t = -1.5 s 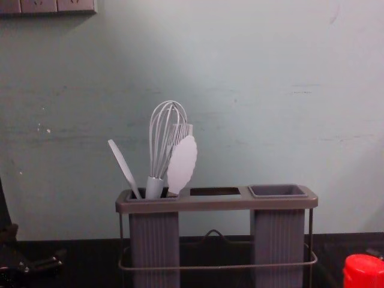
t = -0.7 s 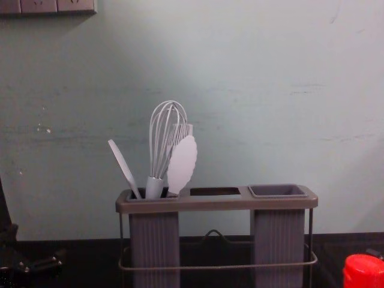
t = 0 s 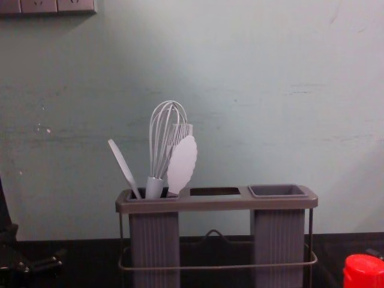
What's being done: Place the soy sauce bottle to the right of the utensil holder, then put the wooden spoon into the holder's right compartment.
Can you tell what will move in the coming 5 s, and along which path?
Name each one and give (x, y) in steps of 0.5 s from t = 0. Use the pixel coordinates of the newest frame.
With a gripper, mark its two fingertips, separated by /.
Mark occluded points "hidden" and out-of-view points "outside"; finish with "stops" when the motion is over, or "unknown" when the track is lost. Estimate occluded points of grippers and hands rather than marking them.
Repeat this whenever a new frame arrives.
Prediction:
robot's right gripper: (372, 257)/outside (372, 257)/outside (372, 257)/outside (372, 257)/outside (372, 257)/outside (377, 260)/outside outside outside outside outside outside

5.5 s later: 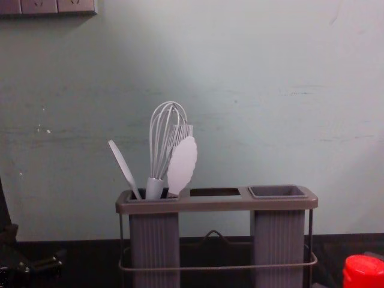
soy sauce bottle with red cap: (364, 272) (364, 272) (365, 272) (367, 272) (373, 274) (378, 277) (377, 268) (369, 239) (360, 239) (352, 240) (346, 242)
robot's right gripper: outside/(366, 263) outside/(361, 260) outside/(360, 264) (344, 282)/(364, 269) (351, 261)/(371, 248) (378, 227)/outside outside (361, 197)/(377, 191) (347, 199)/(363, 193) (340, 200)/(355, 195) (334, 200)/(349, 195)

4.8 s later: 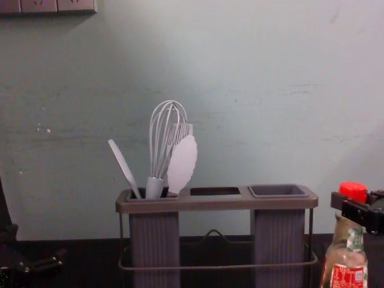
robot's right gripper: (336, 200)/(351, 195) (330, 203)/(350, 197) (329, 189)/(368, 178) (342, 184)/outside (325, 223)/(372, 200) (282, 273)/(332, 247) outside/(304, 276) outside/(303, 275) outside/(298, 278) outside outside

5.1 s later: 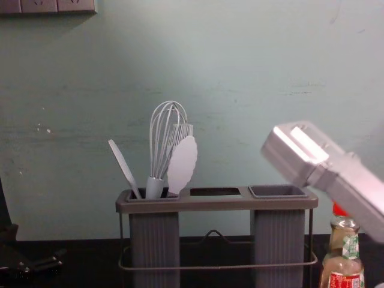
robot's right gripper: outside outside outside outside outside outside outside outside outside outside outside/(295, 273)

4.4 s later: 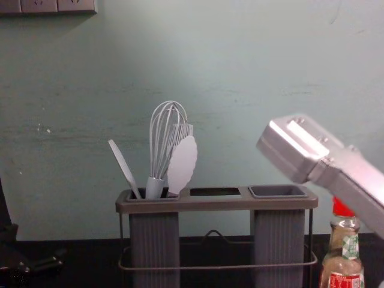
wooden spoon: hidden hidden hidden (339, 218) (355, 185) (361, 171) (360, 170) (355, 165) (344, 143) (316, 111) (289, 91)
robot's right gripper: outside outside/(288, 282) (267, 273)/(312, 238) (294, 210)/(342, 184) (318, 168)/(370, 146) (322, 163)/(375, 142) (322, 163)/(375, 141) (310, 143)/(363, 123) (292, 90)/(341, 73) (269, 52)/(314, 36) (248, 44)/(289, 30)

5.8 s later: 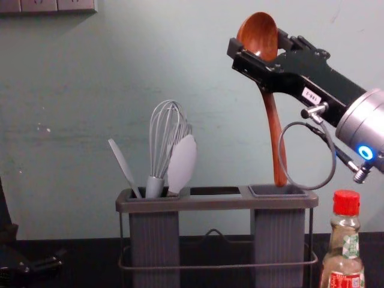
wooden spoon: (267, 90) (266, 116) (269, 145) (272, 158) (269, 169) (263, 181) (259, 190) stops
robot's right gripper: (232, 47)/(272, 36) (233, 72)/(272, 62) (236, 99)/(274, 89) (242, 113)/(280, 103) (244, 125)/(282, 114) (240, 122)/(286, 109) (261, 86)/(311, 72) (304, 73)/(356, 52) (344, 82)/outside outside outside

